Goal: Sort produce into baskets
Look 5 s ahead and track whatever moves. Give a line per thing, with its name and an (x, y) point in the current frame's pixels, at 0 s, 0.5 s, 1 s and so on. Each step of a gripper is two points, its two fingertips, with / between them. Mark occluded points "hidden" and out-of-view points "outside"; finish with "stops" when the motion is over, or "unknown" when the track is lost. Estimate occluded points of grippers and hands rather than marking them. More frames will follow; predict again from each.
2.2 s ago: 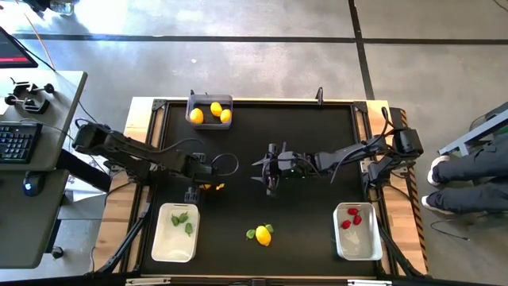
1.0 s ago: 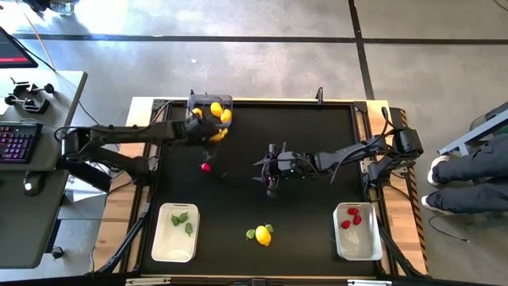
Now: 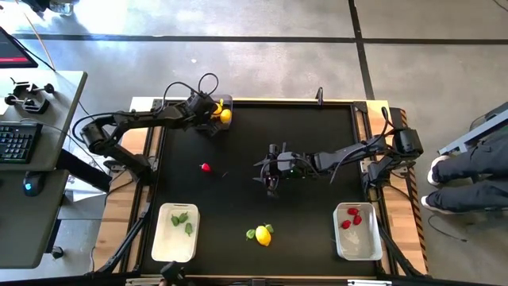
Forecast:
left gripper: (211, 106)/(218, 117) (208, 107)/(217, 119) (206, 110)/(216, 122) (210, 130)/(216, 137) (208, 149)/(209, 151) (207, 153)/(208, 154) stops
right gripper: (253, 165)/(252, 179) (255, 164)/(254, 178) (255, 164)/(254, 177) (247, 167)/(246, 178) (230, 168)/(229, 177) (208, 162)/(208, 173) (203, 162)/(203, 174) (204, 163)/(204, 171) (228, 170)/(229, 177) (271, 194)/(273, 201) (291, 210)/(295, 216)

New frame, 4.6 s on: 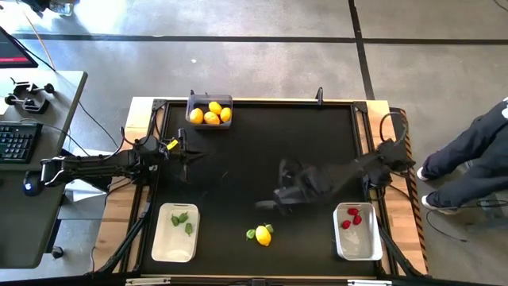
right gripper: (283, 201)/(285, 207) (295, 213)/(298, 219) (298, 215)/(302, 221) (307, 216)/(311, 222) (316, 216)/(322, 222) (330, 214)/(336, 220) (335, 213)/(343, 220) (326, 203)/(334, 213) (306, 176)/(310, 187) (308, 169)/(310, 181) (309, 168)/(312, 180)

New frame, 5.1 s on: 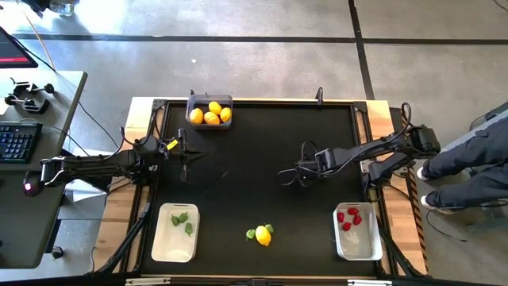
right gripper: (310, 168)/(312, 180) (309, 168)/(312, 179) (309, 169)/(311, 178) (309, 170)/(311, 177) (313, 185)/(317, 191) (331, 207)/(336, 212) (340, 215)/(346, 220) (337, 214)/(343, 219) (340, 215)/(346, 220) (345, 216)/(351, 221) (346, 216)/(353, 222)

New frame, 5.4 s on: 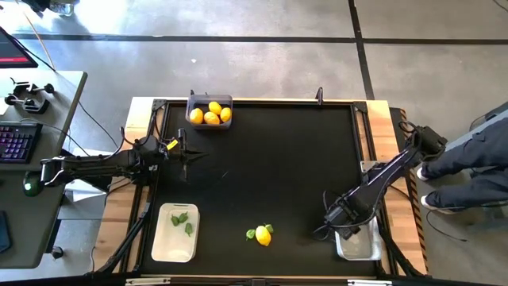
small green pepper: (251, 234) (251, 234) (251, 234) (251, 234) (251, 234) (251, 234) (251, 234) (251, 234) (251, 233) (252, 232) (223, 224)
left gripper: (207, 153)/(208, 155) (207, 153)/(208, 155) (206, 151)/(207, 153) (205, 148)/(206, 150) (216, 173)/(215, 176) (227, 197)/(225, 201) (239, 216)/(235, 222) (251, 226)/(243, 236) (253, 229)/(247, 238) (253, 227)/(249, 236) (225, 220)/(221, 228)
right gripper: (345, 215)/(355, 223) (340, 206)/(349, 214) (312, 189)/(317, 194) (279, 169)/(279, 172) (276, 160)/(276, 162) (273, 150)/(273, 153) (271, 146)/(271, 148) (271, 149)/(271, 151) stops

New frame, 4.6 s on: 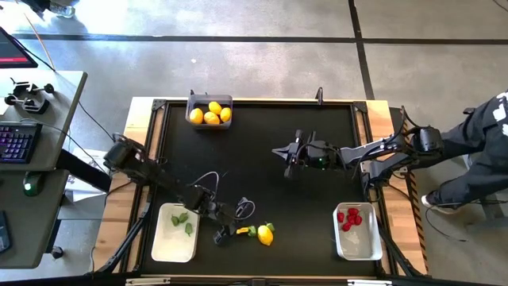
small green pepper: (252, 231) (216, 222) hidden hidden hidden (166, 229) stops
yellow lemon: (265, 235) (265, 235) (265, 235) (265, 235) (265, 235) (265, 235) (265, 235) (265, 235) (264, 233) (257, 225) (248, 213)
left gripper: (253, 227)/(249, 235) (217, 218)/(214, 226) (198, 221)/(192, 228) (179, 223)/(171, 230) (179, 225)/(169, 234) (208, 214)/(201, 225) (218, 204)/(211, 217) (220, 200)/(213, 213) (220, 199)/(214, 212) (221, 199)/(215, 213) (223, 197)/(217, 213)
right gripper: (271, 149)/(271, 152) (272, 151)/(272, 153) (273, 151)/(273, 153) (273, 152)/(273, 154) (269, 159)/(269, 162) (272, 182)/(273, 185) (263, 214)/(269, 225) (259, 228)/(267, 241) (259, 228)/(267, 240) (254, 220)/(260, 231) (245, 207)/(249, 220)

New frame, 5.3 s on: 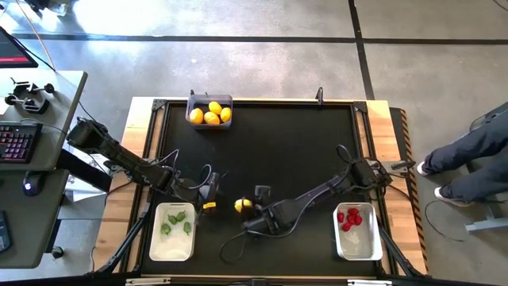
yellow lemon: (243, 206) (232, 207) (229, 205) (227, 192) (220, 157) (207, 113) (200, 106) stops
left gripper: (225, 196)/(218, 214) (228, 197)/(221, 215) (231, 199)/(225, 211) (229, 185)/(225, 198) (220, 150)/(220, 164) (204, 107)/(211, 118) (197, 101)/(207, 112) (195, 102)/(208, 116) (202, 102)/(212, 117) (210, 121)/(217, 132) (213, 147)/(215, 151)
right gripper: (240, 199)/(243, 213) (231, 201)/(234, 214) (231, 199)/(234, 214) (235, 199)/(238, 216) (239, 198)/(243, 216) (241, 194)/(245, 212) (241, 195)/(245, 213) (241, 195)/(245, 213) (243, 197)/(247, 215) (241, 203)/(245, 220) (250, 211)/(255, 227)

